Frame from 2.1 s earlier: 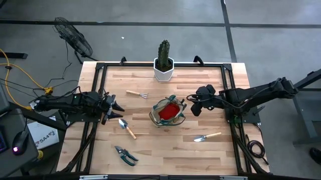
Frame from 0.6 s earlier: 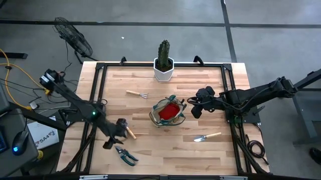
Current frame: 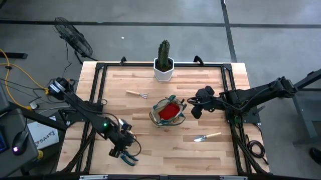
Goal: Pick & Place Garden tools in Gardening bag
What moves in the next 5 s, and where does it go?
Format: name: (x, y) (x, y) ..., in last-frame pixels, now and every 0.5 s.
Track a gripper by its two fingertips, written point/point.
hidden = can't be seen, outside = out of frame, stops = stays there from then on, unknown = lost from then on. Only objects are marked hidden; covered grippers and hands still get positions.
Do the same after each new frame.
green pruning shears: (126, 156) hidden hidden hidden hidden hidden hidden hidden (145, 137) (142, 128) (138, 123)
robot's left gripper: (130, 143)/(127, 149) (135, 149)/(133, 155) (133, 155)/(131, 161) (136, 153)/(133, 159) (136, 154)/(133, 160) (136, 155)/(134, 160) (135, 157)/(135, 159) (144, 146)/(143, 148) (147, 133)/(147, 134) (137, 123)/(138, 124) (129, 119)/(130, 120)

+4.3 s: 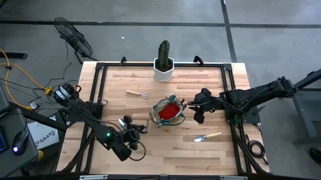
green pruning shears: (144, 129) (140, 125) (136, 120) (136, 122) (141, 128) (149, 133) (142, 127) (144, 118) (147, 116) (151, 116) (153, 118)
robot's left gripper: (143, 126)/(143, 127) (130, 121)/(131, 122) (130, 116)/(131, 117) (133, 116)/(134, 116) (139, 124)/(140, 125) (148, 128)/(149, 129) (140, 123)/(140, 124) (144, 112)/(144, 114) (146, 112)/(146, 113) (150, 111)/(150, 113) (152, 114)/(152, 115)

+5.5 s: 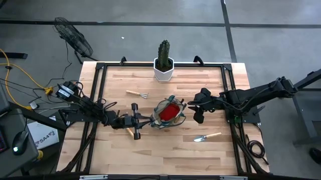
green pruning shears: (153, 123) (153, 126) (153, 126) (154, 117) (154, 114) (154, 112) (155, 111) (154, 111) (152, 112) stops
robot's left gripper: (152, 119)/(153, 120) (152, 123)/(152, 124) (153, 122)/(153, 124) (152, 113)/(152, 114) (152, 113)/(152, 114) (152, 114)/(153, 115) (154, 110)/(154, 111) (154, 110)/(155, 113) (154, 110)/(155, 114) (152, 105)/(153, 109) (150, 102)/(152, 106)

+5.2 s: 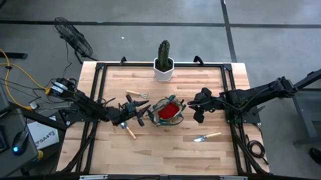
robot's left gripper: (149, 101)/(151, 105) (147, 100)/(149, 105) (146, 116)/(145, 124) (139, 128)/(137, 135) (131, 135)/(129, 140) (130, 134)/(128, 140) (131, 131)/(128, 139) (134, 131)/(132, 138) (135, 130)/(133, 136) (133, 132)/(132, 134) (136, 135)/(135, 137)

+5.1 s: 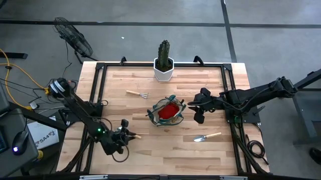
wide trowel with wooden handle: (128, 134) (132, 136) (137, 128) (144, 122) (157, 121) (164, 117) (166, 117) stops
robot's left gripper: (136, 135)/(136, 137) (138, 137)/(138, 139) (148, 127)/(147, 130) (151, 122)/(150, 125) (163, 122)/(161, 124) (168, 118)/(166, 120) stops
robot's right gripper: (189, 107)/(190, 105) (189, 108)/(189, 105) (185, 110)/(184, 106) (180, 111)/(179, 108) (179, 118)/(175, 110) (178, 121)/(173, 112) (173, 122)/(168, 114) (172, 124)/(167, 116) (170, 125)/(165, 116) (169, 123)/(166, 118) (168, 122)/(166, 119)

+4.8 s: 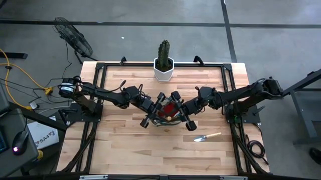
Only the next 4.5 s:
robot's left gripper: (170, 117)/(168, 119) (170, 117)/(169, 119) (171, 115)/(168, 120) (171, 115)/(169, 120) (166, 112)/(164, 116) (160, 112)/(159, 117) (154, 113)/(153, 118) (144, 109)/(144, 113) stops
robot's right gripper: (168, 122)/(166, 119) (168, 122)/(167, 119) (168, 121)/(167, 119) (167, 117)/(166, 115) (175, 113)/(174, 110) (185, 125)/(184, 123) (173, 132)/(172, 130) (165, 130)/(164, 128) (162, 127)/(161, 125) (162, 126)/(161, 124)

